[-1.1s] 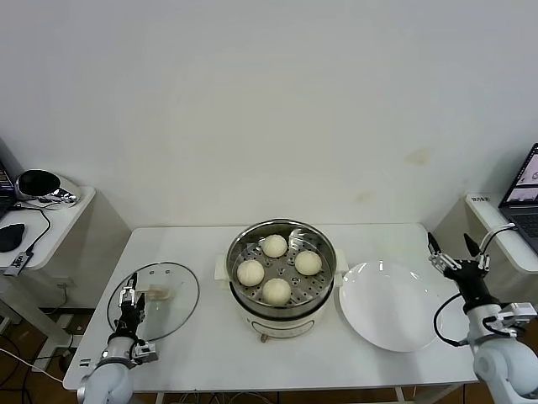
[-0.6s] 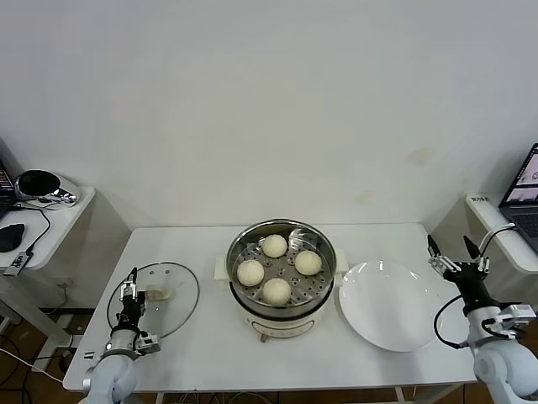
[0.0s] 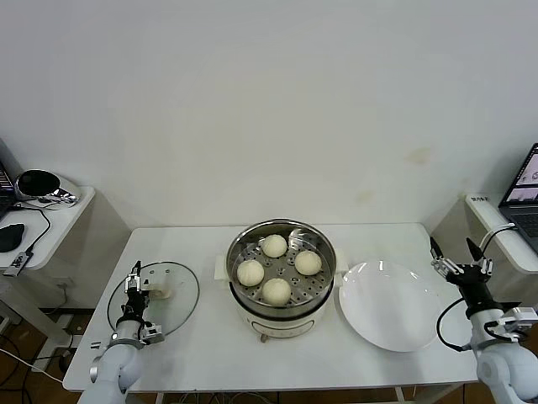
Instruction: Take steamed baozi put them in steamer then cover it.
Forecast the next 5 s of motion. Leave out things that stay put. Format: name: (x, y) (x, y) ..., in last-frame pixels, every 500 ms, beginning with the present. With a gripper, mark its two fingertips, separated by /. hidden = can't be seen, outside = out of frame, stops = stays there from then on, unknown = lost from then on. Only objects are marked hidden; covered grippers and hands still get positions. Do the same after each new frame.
glass lid with cream handle: (154, 301) (150, 301) (145, 300) (140, 292) (129, 275) (157, 264) (200, 258) (242, 249) (275, 254) (286, 258) (283, 261)
robot's left gripper: (139, 259)/(148, 278) (136, 265)/(141, 277) (137, 271)/(138, 273) (130, 263)/(131, 265) (107, 247)/(109, 249) (132, 233)/(133, 235) (181, 227)/(182, 229) (226, 215)/(228, 217) (263, 218)/(263, 221) (282, 223)/(282, 225) (278, 226)/(279, 228)
robot's right gripper: (466, 238)/(432, 236) (465, 239)/(431, 237) (466, 238)/(432, 237) (467, 241)/(433, 238) (455, 246)/(422, 243) (446, 254)/(412, 251) (428, 271)/(395, 269) (409, 283)/(378, 282) (405, 289)/(374, 289) (407, 292)/(376, 293) (406, 293)/(375, 294)

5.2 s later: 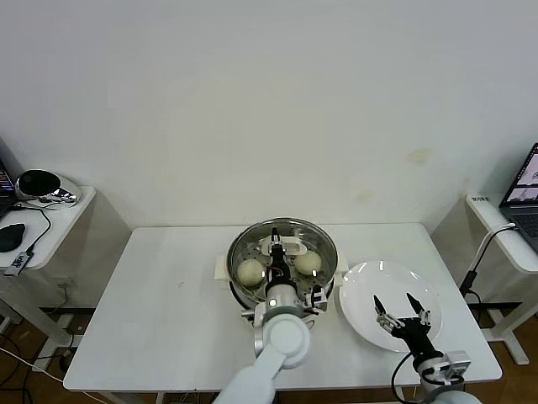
robot's left gripper: (277, 226)/(277, 228) (275, 228)/(276, 230) (274, 230)/(275, 232) (274, 230)/(274, 232) (276, 227)/(277, 235) (277, 223)/(283, 247) (262, 225)/(274, 251) (189, 224)/(219, 245) (146, 280)/(184, 288) (135, 315)/(173, 318) (133, 323)/(171, 325)
robot's right gripper: (406, 293)/(375, 294) (405, 293)/(374, 295) (405, 293)/(374, 295) (405, 293)/(374, 295) (404, 294)/(373, 295) (404, 294)/(373, 295) (404, 294)/(374, 295) (402, 296)/(370, 298) (399, 304)/(367, 305) (397, 308)/(365, 311) (398, 303)/(365, 306)

